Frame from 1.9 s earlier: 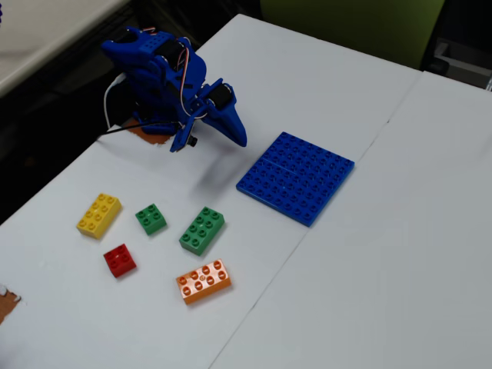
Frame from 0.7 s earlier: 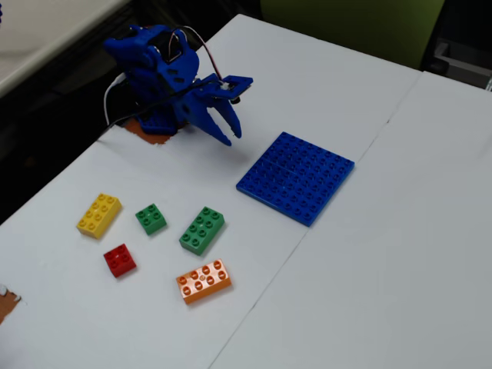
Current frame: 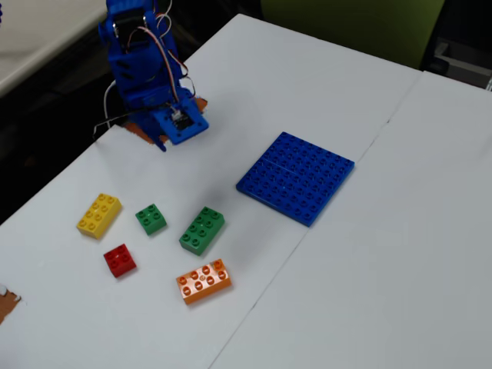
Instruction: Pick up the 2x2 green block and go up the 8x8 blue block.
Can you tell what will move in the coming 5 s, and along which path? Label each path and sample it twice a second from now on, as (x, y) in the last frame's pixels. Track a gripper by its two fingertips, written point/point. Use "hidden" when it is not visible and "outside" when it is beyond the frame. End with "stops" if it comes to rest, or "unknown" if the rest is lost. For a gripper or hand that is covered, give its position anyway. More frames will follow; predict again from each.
blue robot gripper: (165, 151)/(188, 137) (135, 208)/(161, 194) (129, 228)/(158, 212) (132, 232)/(161, 216) (134, 229)/(162, 213) (135, 227)/(162, 212) (136, 227)/(163, 212) (137, 227)/(163, 212) (138, 227)/(161, 213) (141, 222)/(162, 210) (158, 191)/(180, 179)

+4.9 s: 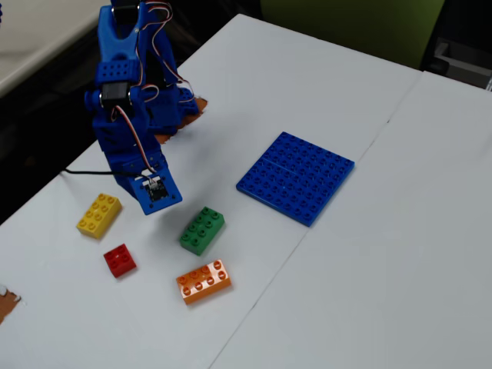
small green 2x2 block: hidden (218, 128) (248, 51) (284, 47) (295, 84) (295, 122) (295, 134) (294, 131) (296, 126) (297, 124) (298, 122)
blue robot gripper: (145, 204)/(166, 192) (208, 139)/(234, 127) (242, 65)/(261, 41) (278, 62)/(294, 33) (289, 99)/(304, 73) (289, 135)/(303, 114) (288, 146)/(303, 126) (289, 143)/(303, 123) (291, 139)/(303, 119) (292, 137)/(304, 116) (294, 135)/(305, 115)

